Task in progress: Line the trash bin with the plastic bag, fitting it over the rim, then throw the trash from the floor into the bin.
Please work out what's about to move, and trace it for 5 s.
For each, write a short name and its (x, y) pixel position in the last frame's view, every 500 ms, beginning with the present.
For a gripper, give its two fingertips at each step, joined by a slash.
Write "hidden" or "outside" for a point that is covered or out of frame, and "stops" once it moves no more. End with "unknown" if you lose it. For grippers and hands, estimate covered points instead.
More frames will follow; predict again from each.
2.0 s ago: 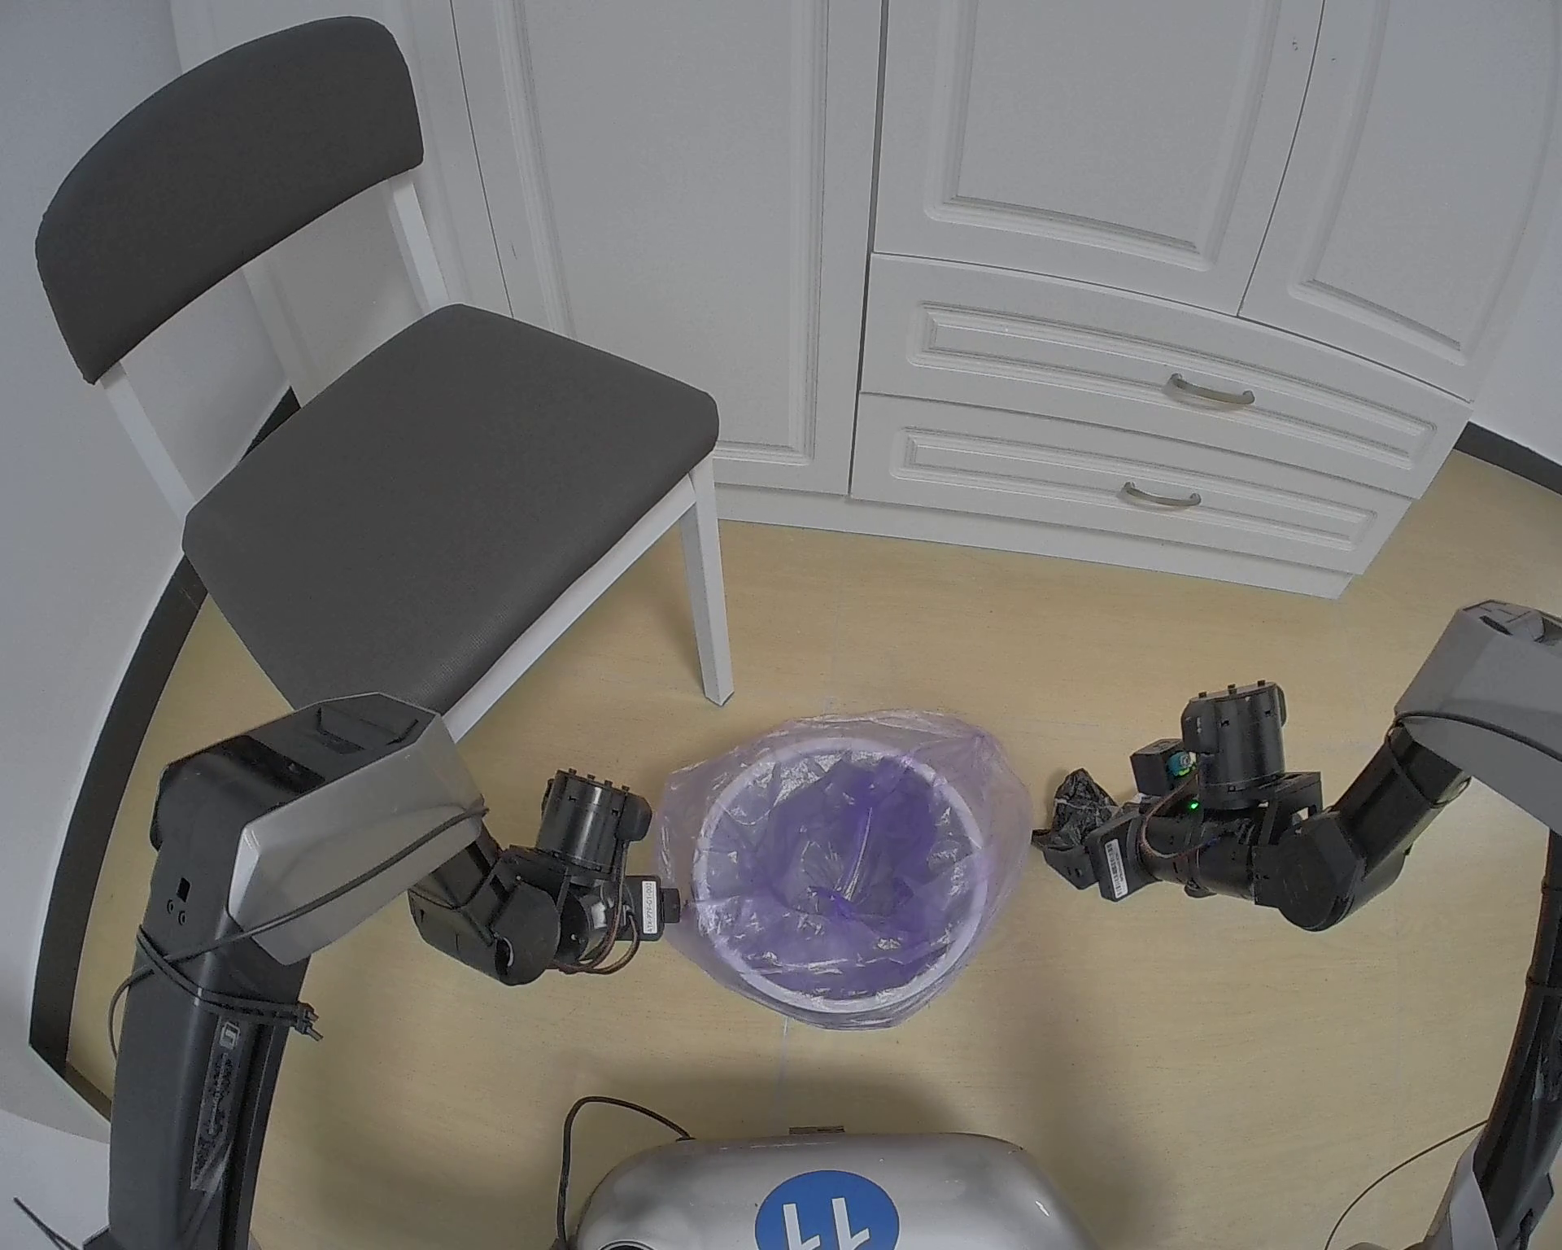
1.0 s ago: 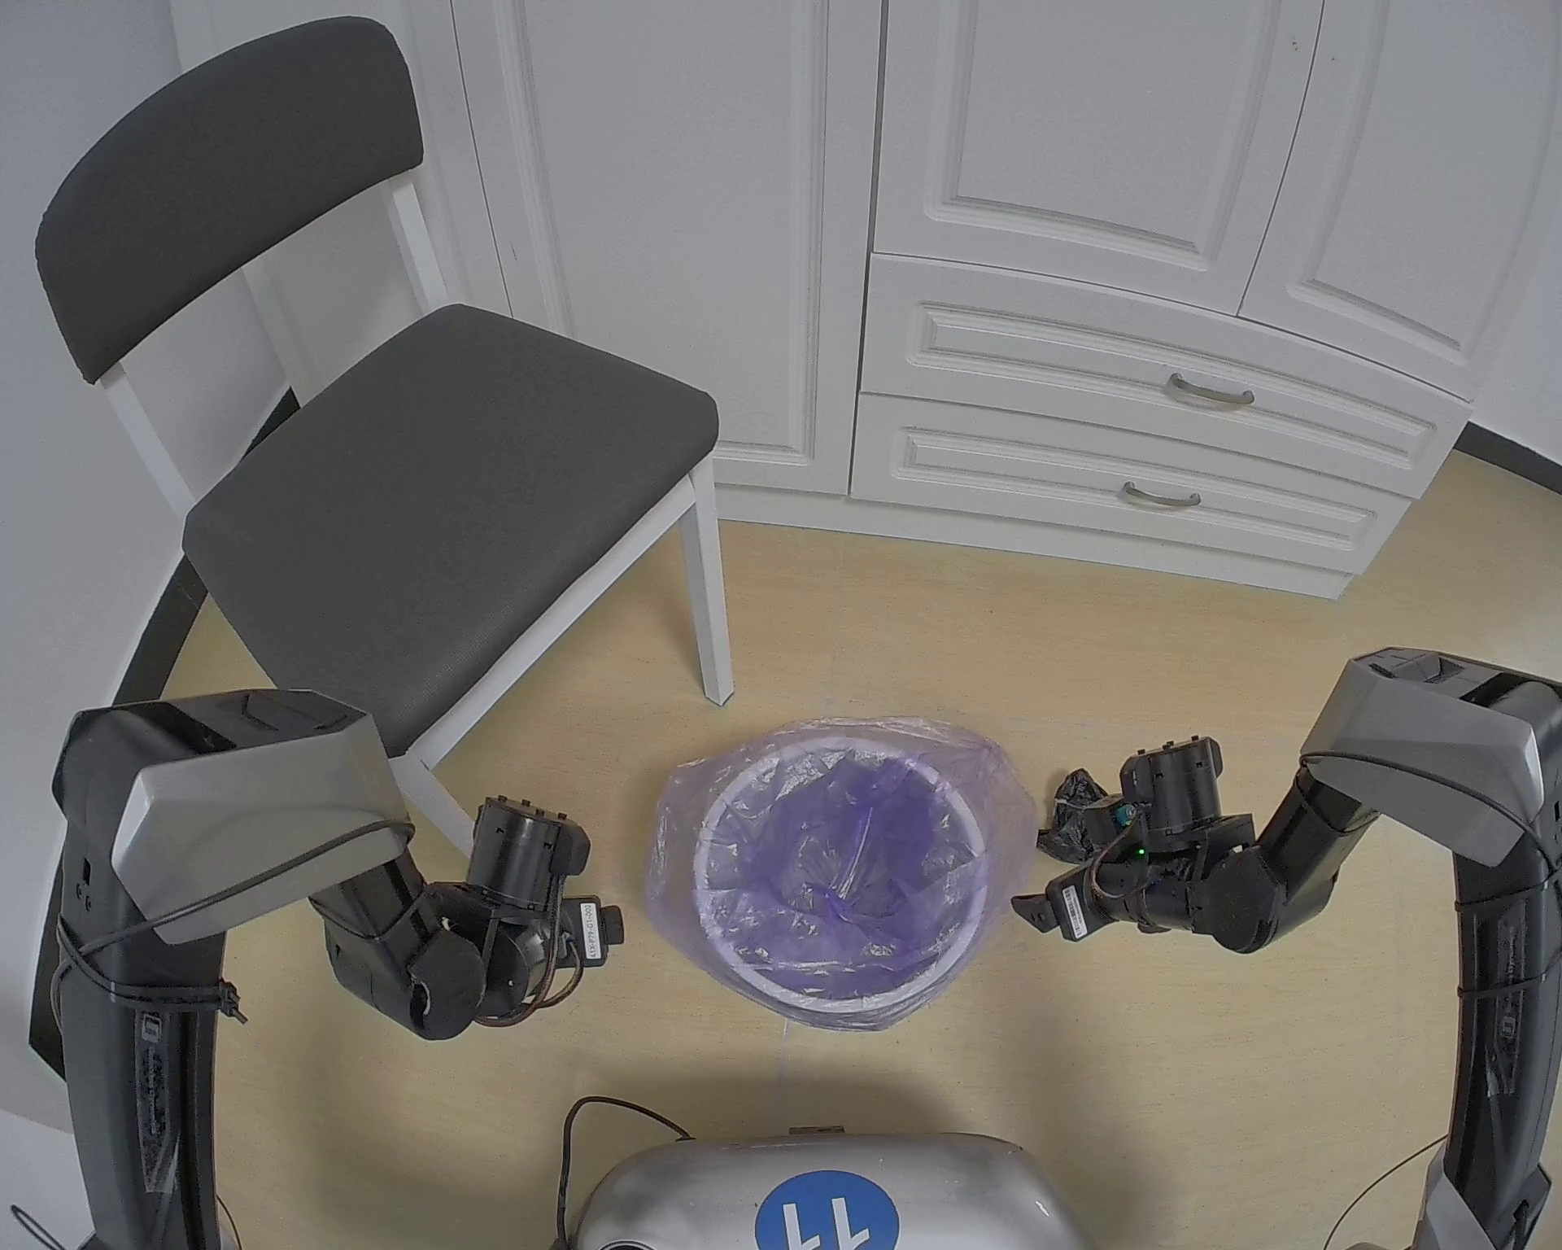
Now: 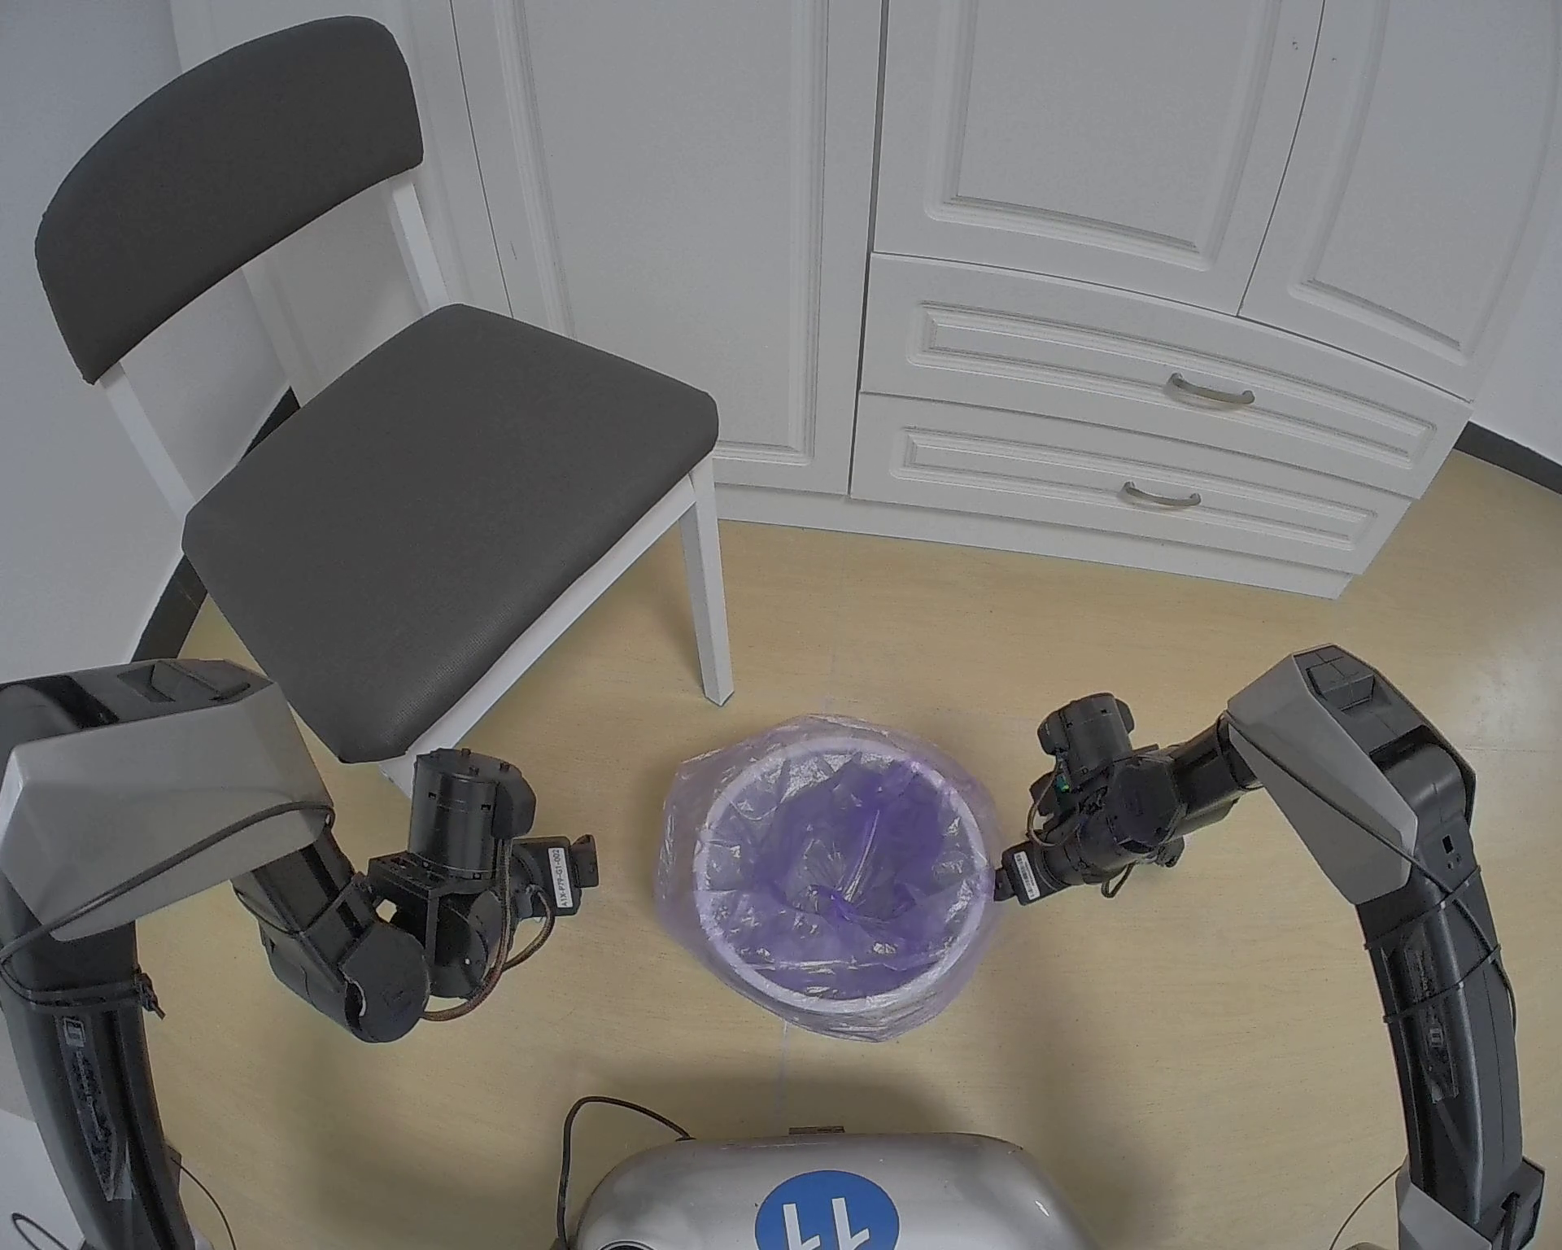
robot's left gripper: (465, 847)/(583, 840) (469, 872)/(591, 878) (482, 891)/(605, 904) (495, 902)/(619, 917) (523, 895)/(649, 906) (425, 887)/(550, 886) (418, 866)/(543, 862) (381, 849)/(506, 838) (334, 861)/(456, 846) (319, 862)/(440, 847) (314, 850)/(435, 833)
robot's right gripper: (989, 894)/(1072, 859) (988, 840)/(1073, 813) (959, 803)/(1044, 777) (936, 719)/(1020, 724) (968, 758)/(1057, 750) (1000, 849)/(1084, 808) (969, 839)/(1051, 809) (946, 726)/(1028, 717) (993, 740)/(1080, 710) (960, 819)/(1037, 791) (988, 863)/(1065, 833)

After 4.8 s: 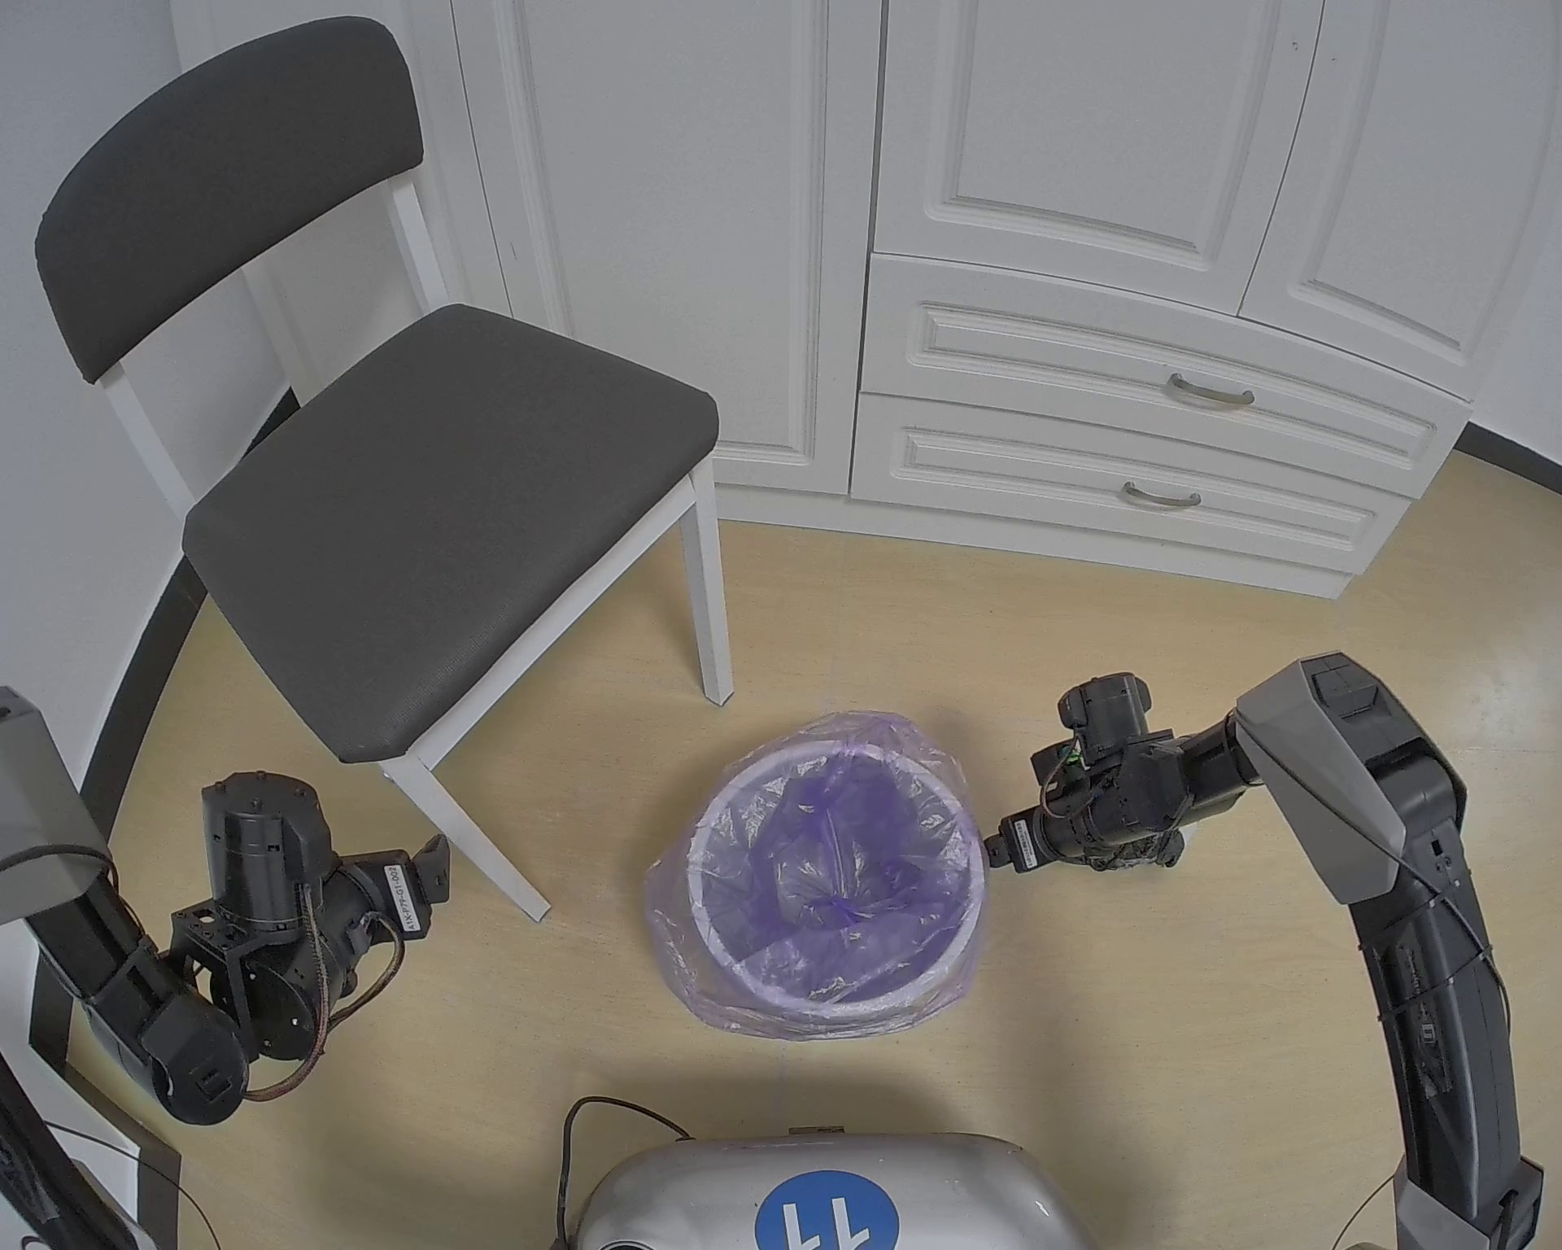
robot's left gripper: (315, 857)/(436, 842) (314, 825)/(434, 804) (373, 847)/(503, 845) (525, 910)/(646, 926) (570, 904)/(676, 922) (591, 829)/(690, 844) (592, 823)/(684, 840) (590, 838)/(691, 844) (559, 840)/(667, 841) (572, 840)/(683, 849) (577, 838)/(689, 851)
robot's right gripper: (972, 855)/(1048, 827) (994, 872)/(1071, 847) (993, 810)/(1072, 797) (1050, 674)/(1136, 678) (1108, 601)/(1193, 613) (1120, 592)/(1204, 605) (1116, 617)/(1200, 625) (1026, 678)/(1122, 675) (858, 818)/(962, 754) (803, 861)/(883, 774) (795, 978)/(862, 874)

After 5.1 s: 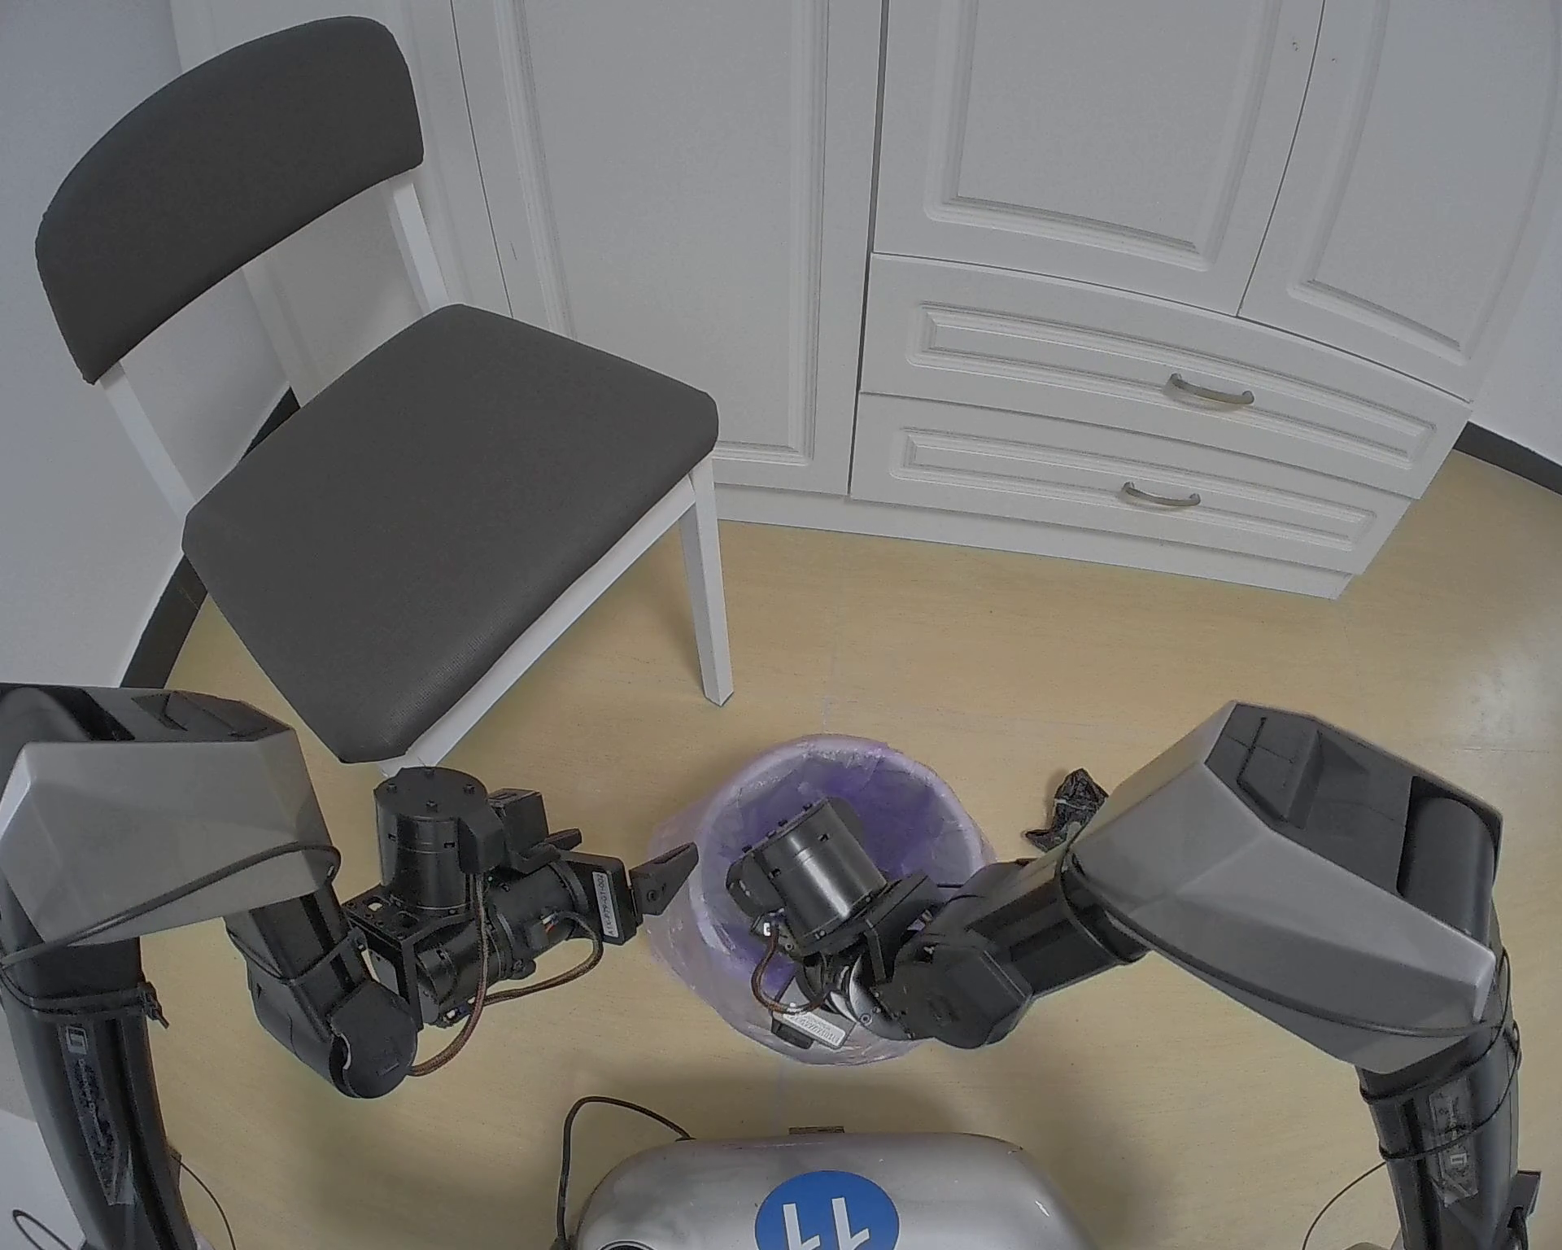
robot's left gripper: (577, 836)/(688, 848) (576, 831)/(688, 843) (578, 832)/(690, 845) (596, 831)/(707, 847) (566, 830)/(680, 848) (544, 838)/(670, 855) (468, 736)/(618, 746) (397, 674)/(551, 677) (381, 660)/(535, 660) (380, 670)/(534, 678) (392, 696)/(546, 709)
robot's right gripper: (788, 1002)/(853, 894) (774, 1011)/(837, 908) (767, 1002)/(829, 908) (775, 1020)/(848, 919) (831, 996)/(953, 895) (992, 812)/(1131, 732) (1197, 634)/(1306, 631) (1205, 690)/(1296, 695) (1123, 768)/(1203, 784) (1101, 803)/(1175, 822) (1123, 830)/(1196, 848)

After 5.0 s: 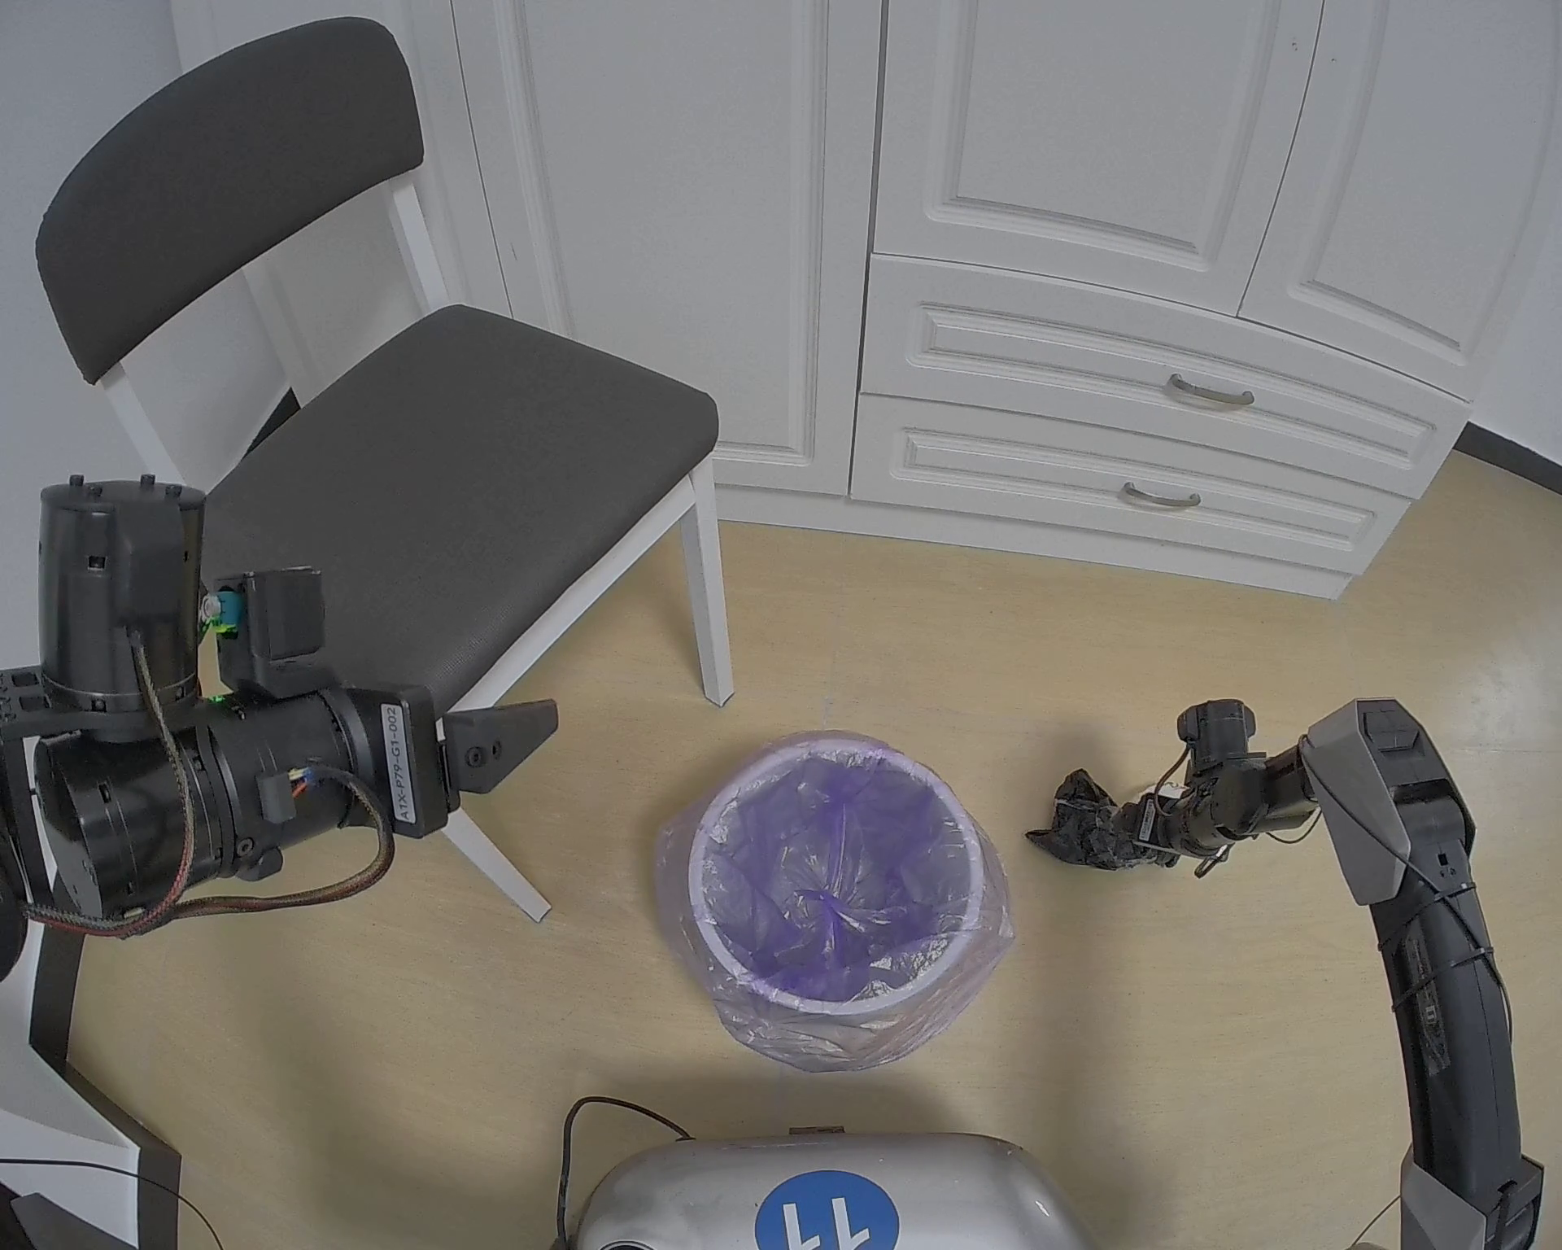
crumpled black and white plastic trash: (1120, 823) (1119, 813) (1117, 804) (1116, 796) (1120, 798) (1124, 800) (1125, 814) (1139, 818) (1150, 806) (1172, 780) (1200, 730)
robot's left gripper: (392, 696)/(546, 709) (419, 709)/(580, 737) (483, 739)/(659, 798) (495, 766)/(670, 832) (487, 758)/(664, 824) (494, 766)/(670, 835) (499, 770)/(674, 841) (504, 775)/(679, 846) (525, 790)/(698, 862) (521, 788)/(695, 861) (508, 775)/(684, 847)
robot's right gripper: (1123, 830)/(1196, 848) (1105, 845)/(1179, 856) (1101, 834)/(1174, 844) (1106, 814)/(1178, 827) (1118, 761)/(1190, 778) (1110, 803)/(1182, 817) (1107, 835)/(1179, 843) (1139, 840)/(1145, 841) (1150, 827)/(1157, 827) (1171, 800)/(1178, 799) (1205, 750)/(1212, 748)

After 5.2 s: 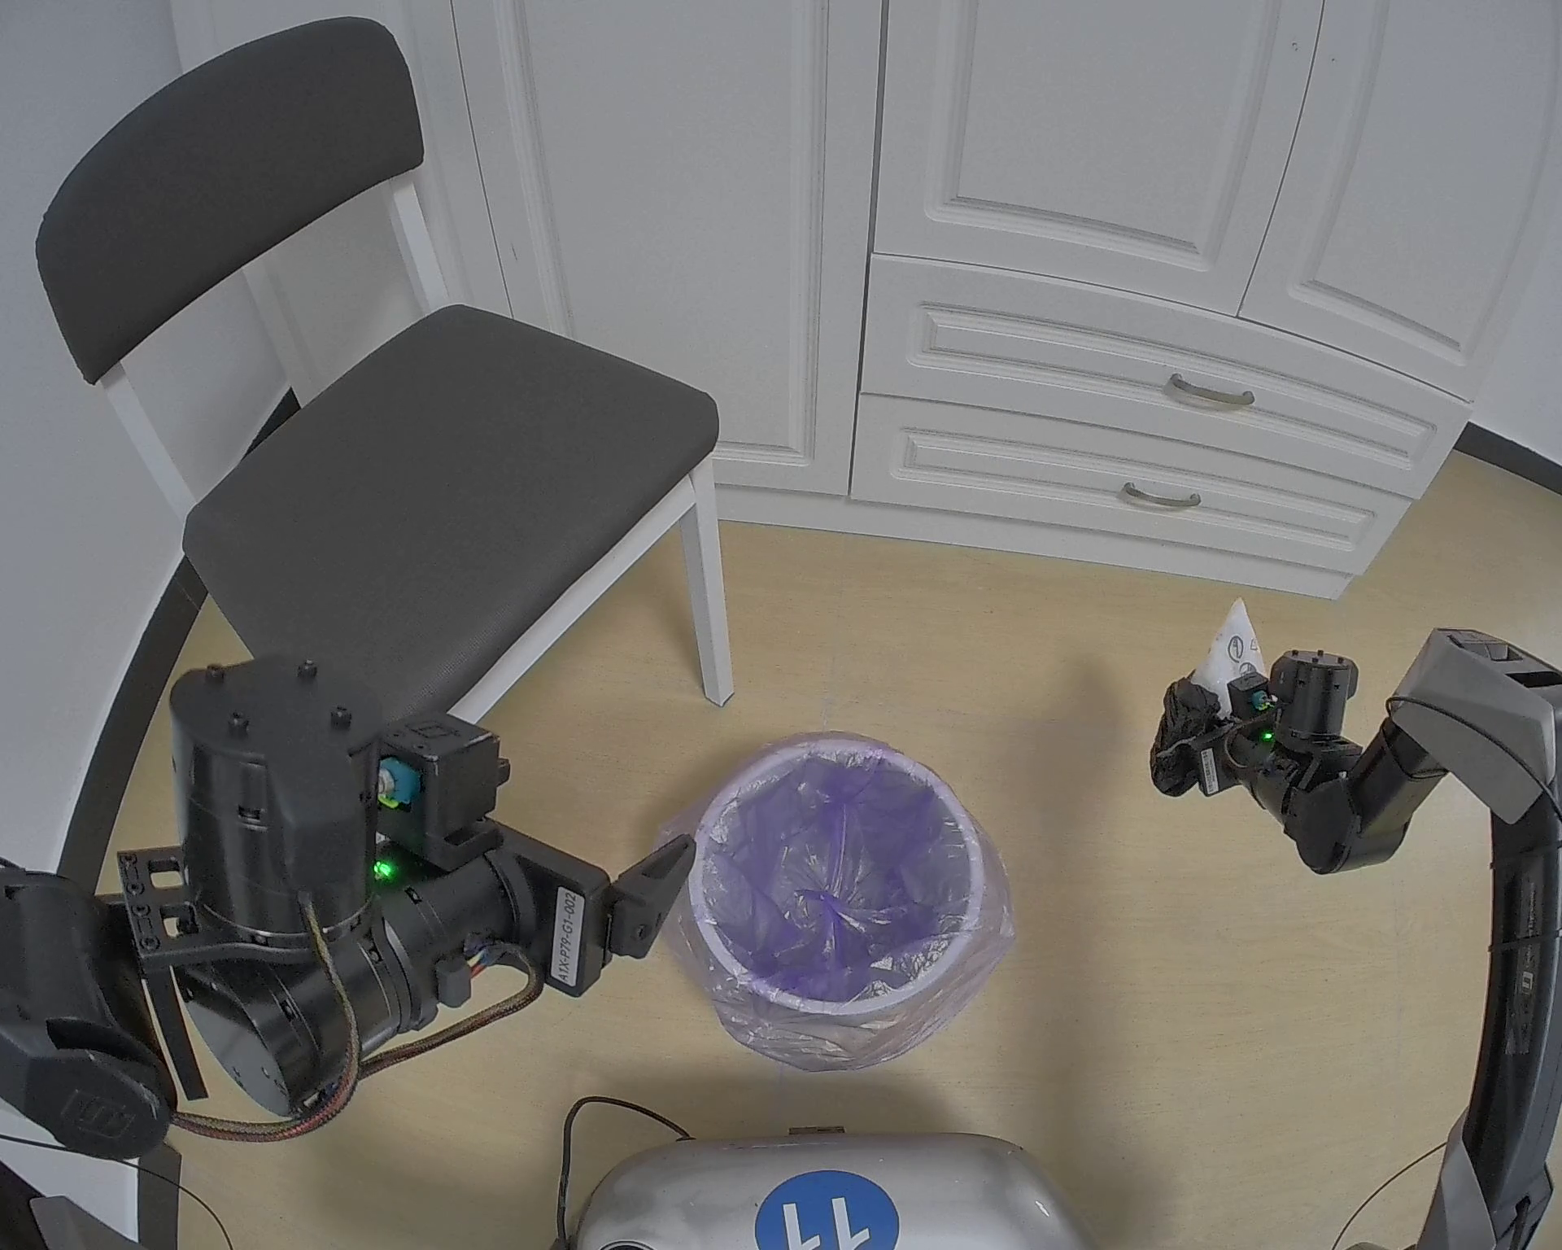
crumpled black and white plastic trash: (1211, 706) (1256, 662) (1234, 649) (1113, 723) (970, 866) (857, 939) (846, 785) (835, 632) (835, 681) (835, 730) (823, 794)
robot's left gripper: (504, 771)/(681, 842) (415, 682)/(597, 758) (255, 571)/(430, 645) (93, 507)/(243, 585) (19, 485)/(148, 549) (2, 478)/(125, 537) outside/(103, 509) outside/(66, 466) outside/(52, 454) outside outside
robot's right gripper: (1218, 723)/(1225, 721) (1281, 640)/(1288, 636) (1257, 644)/(1264, 637) (1114, 731)/(1122, 720) (974, 874)/(980, 862) (869, 952)/(876, 942) (845, 675)/(858, 670) (857, 644)/(868, 638) (916, 720)/(918, 707) (885, 707)/(876, 698) (826, 718)/(815, 716)

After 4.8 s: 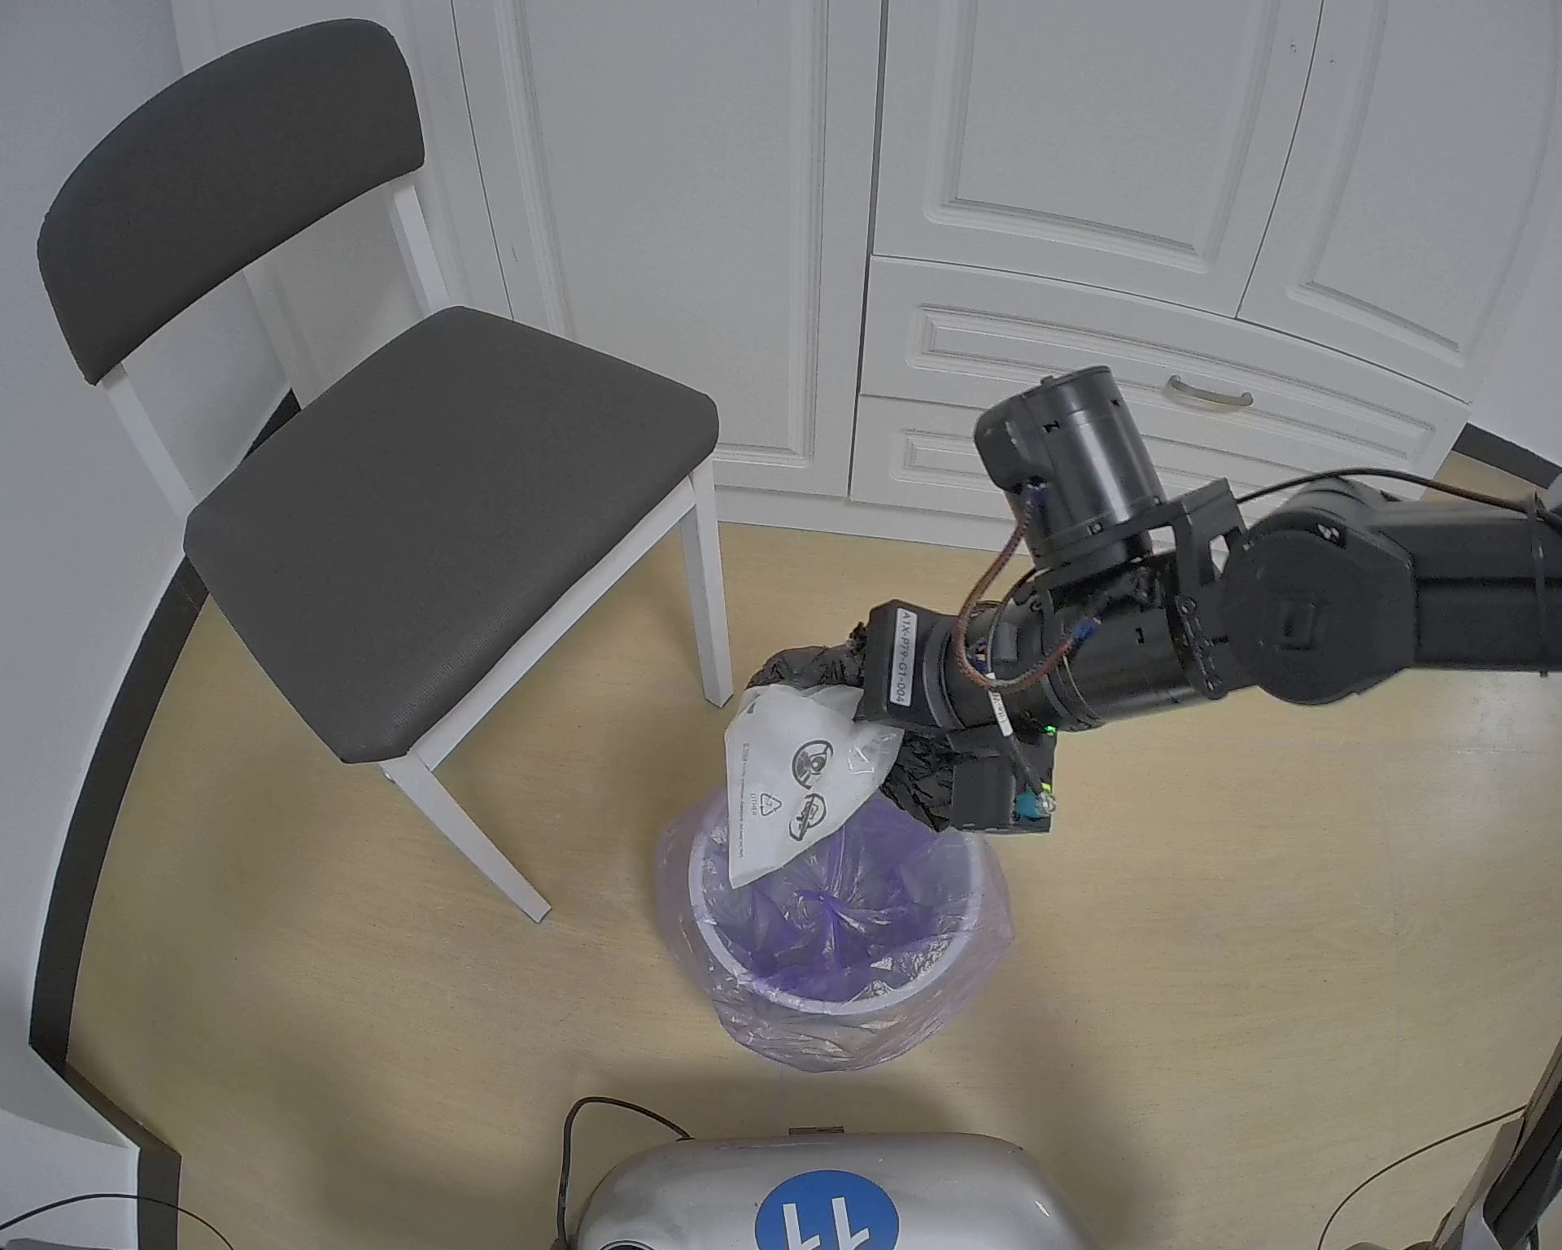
crumpled black and white plastic trash: (835, 759) (804, 846) (791, 918) (793, 958) (790, 958) (802, 918) (820, 884) (835, 865) (856, 876) (849, 894) (844, 907)
robot's right gripper: (868, 711)/(857, 708) (804, 809)/(794, 807) (812, 895)/(802, 893) (808, 934)/(799, 930) (803, 934)/(794, 931) (825, 891)/(816, 887) (838, 870)/(830, 866) (857, 838)/(848, 834) (871, 845)/(862, 841) (867, 860)/(847, 852) (904, 874)/(797, 824)

